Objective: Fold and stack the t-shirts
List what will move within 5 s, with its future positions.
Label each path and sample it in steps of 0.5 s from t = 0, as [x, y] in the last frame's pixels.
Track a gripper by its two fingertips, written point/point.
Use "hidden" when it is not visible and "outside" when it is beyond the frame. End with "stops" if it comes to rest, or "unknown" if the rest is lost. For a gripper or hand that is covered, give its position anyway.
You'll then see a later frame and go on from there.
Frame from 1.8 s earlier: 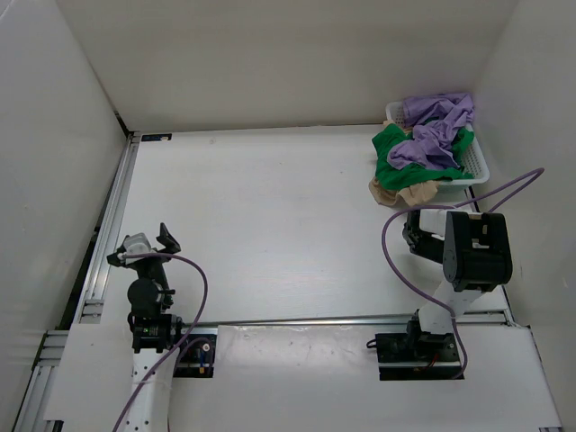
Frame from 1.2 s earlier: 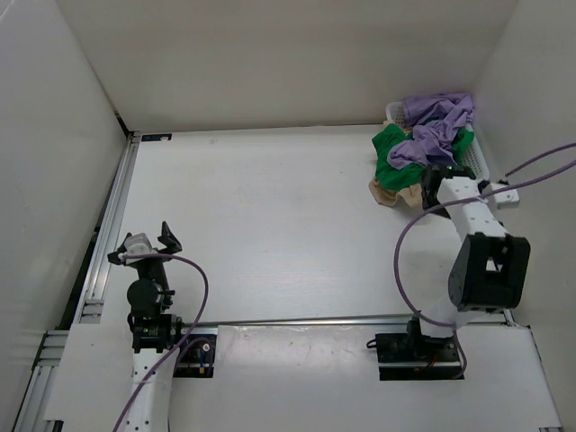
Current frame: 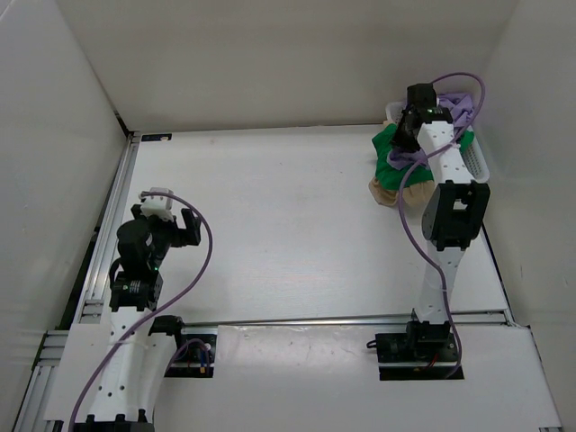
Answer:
purple t-shirt: [433, 131] [412, 117] [391, 103] [291, 195] [255, 240] [259, 239] [273, 243] [307, 248] [331, 250] stops
robot's left gripper: [169, 214]/[199, 217] [170, 215]/[200, 218] [163, 215]/[194, 217] [147, 215]/[180, 213] [153, 214]/[185, 214] [140, 211]/[173, 207] [144, 226]/[176, 222] [185, 233]/[212, 236] [237, 219]/[259, 225] [250, 232]/[250, 232] [199, 146]/[201, 146]
robot's right gripper: [396, 147]/[403, 150] [407, 146]/[407, 146] outside [265, 70]/[265, 70] [328, 117]/[355, 127] [232, 219]/[257, 207] [266, 239]/[266, 239] [335, 218]/[363, 210] [297, 250]/[323, 237] [278, 271]/[297, 256] [285, 241]/[309, 229]

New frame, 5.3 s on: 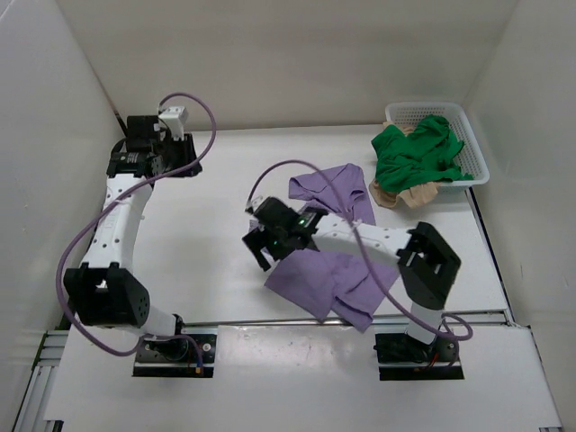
purple t-shirt: [331, 250] [325, 250] [292, 244] [250, 232] [266, 232] [266, 231] [267, 217] [267, 223] stops
robot's left gripper: [192, 168]/[202, 168] [176, 194]/[193, 193] [171, 197]/[190, 195] [205, 216]/[227, 220] [224, 277]/[244, 290] [220, 264]/[220, 264] [236, 219]/[241, 221] [236, 226]/[240, 227] [219, 270]/[227, 272] [224, 258]/[234, 259] [232, 255]/[232, 255]
robot's right gripper: [261, 263]/[284, 246] [273, 274]/[276, 272] [217, 207]/[217, 207] [356, 201]/[356, 201] [363, 216]/[363, 216] [360, 217]/[360, 217] [337, 227]/[337, 227] [347, 228]/[347, 228] [347, 229]/[347, 229] [349, 228]/[349, 228] [352, 226]/[352, 226]

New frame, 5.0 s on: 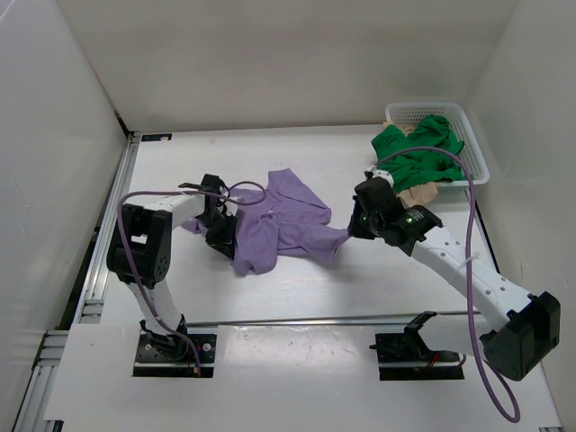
purple t-shirt: [267, 223] [269, 173] [253, 195] [259, 227] [259, 227] [261, 228] [262, 229] [262, 229] [262, 230] [260, 210] [265, 130]
robot's left gripper: [233, 256]/[233, 256] [159, 142]/[159, 142] [170, 273]/[190, 267] [169, 270]/[180, 267] [186, 268]/[193, 265] [178, 272]/[191, 265] [179, 273]/[188, 269] [173, 271]/[173, 271] [171, 283]/[171, 283] [152, 220]/[152, 220] [113, 126]/[113, 126]
robot's right gripper: [351, 227]/[351, 227] [382, 126]/[382, 126] [357, 254]/[357, 254] [355, 244]/[355, 244] [356, 244]/[356, 244] [364, 268]/[364, 268] [365, 271]/[365, 271] [355, 285]/[382, 294] [351, 279]/[372, 288] [337, 211]/[337, 211] [377, 102]/[377, 102]

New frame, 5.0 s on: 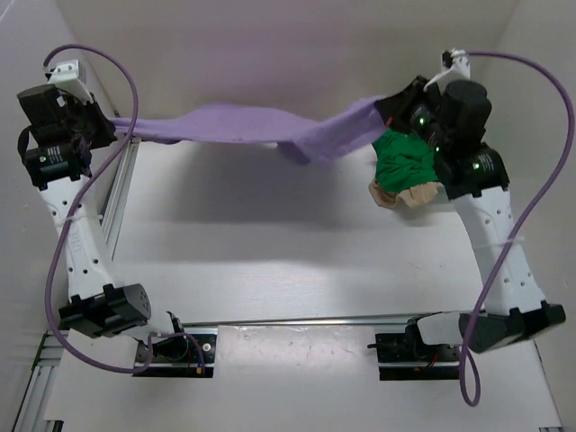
purple t-shirt: [265, 129] [265, 207] [261, 224] [261, 209] [261, 207] [261, 207] [262, 210] [264, 228] [266, 252] stops
robot's left gripper: [113, 126]/[113, 126] [155, 258]/[155, 258] [151, 273]/[151, 273] [151, 232]/[151, 232] [152, 234]/[155, 233] [126, 242]/[152, 229] [158, 259]/[159, 258] [148, 274]/[148, 274] [129, 307]/[151, 299] [243, 215]/[261, 228] [315, 293]/[319, 305]
robot's right gripper: [377, 102]/[377, 102] [360, 260]/[360, 260] [359, 258]/[359, 258] [353, 207]/[353, 207] [347, 194]/[350, 194] [349, 212]/[371, 217] [359, 241]/[363, 243] [373, 272]/[373, 272] [376, 298]/[389, 307] [376, 262]/[383, 265] [367, 260]/[374, 263]

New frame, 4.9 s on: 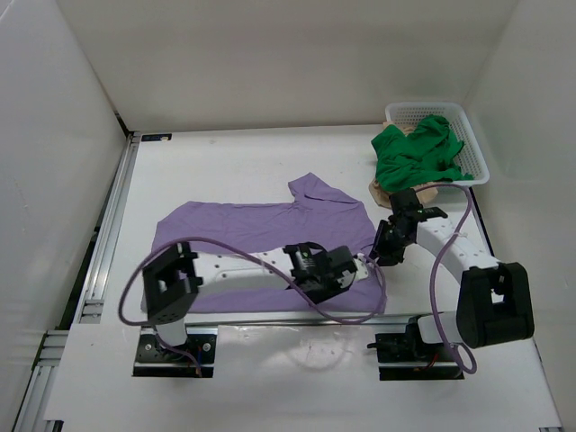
robot's left gripper: [312, 286]/[317, 298] [319, 287]/[324, 298] [316, 286]/[320, 295] [315, 290]/[315, 290] [309, 289]/[309, 289] [299, 290]/[303, 301] [297, 283]/[302, 295] stops
robot's right gripper: [368, 261]/[375, 264] [367, 262]/[374, 265] [365, 261]/[374, 265] [367, 268]/[373, 270] [365, 265]/[372, 267] [364, 267]/[370, 269] [365, 275]/[368, 275] [369, 276]/[370, 276] [363, 280]/[366, 281] [361, 275]/[364, 276] [361, 271]/[363, 272]

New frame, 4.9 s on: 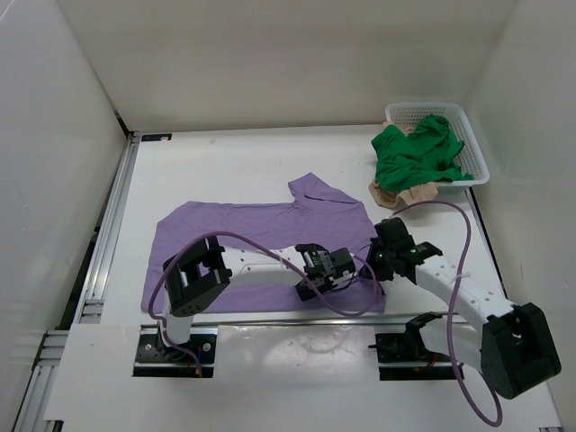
robot's left gripper: [298, 282]/[303, 293] [298, 282]/[303, 293] [297, 282]/[302, 294] [297, 283]/[302, 293] [297, 283]/[302, 293] [300, 288]/[300, 288] [298, 288]/[298, 288] [291, 276]/[300, 296] [168, 249]/[191, 249] [142, 301]/[164, 291] [161, 301]/[163, 300]
robot's right gripper: [361, 273]/[363, 273] [361, 272]/[363, 273] [360, 277]/[362, 278] [358, 280]/[365, 282] [357, 274]/[362, 276] [361, 275]/[361, 275] [365, 288]/[365, 288] [364, 288]/[376, 293] [366, 299]/[387, 309] [366, 303]/[379, 309] [373, 303]/[373, 303]

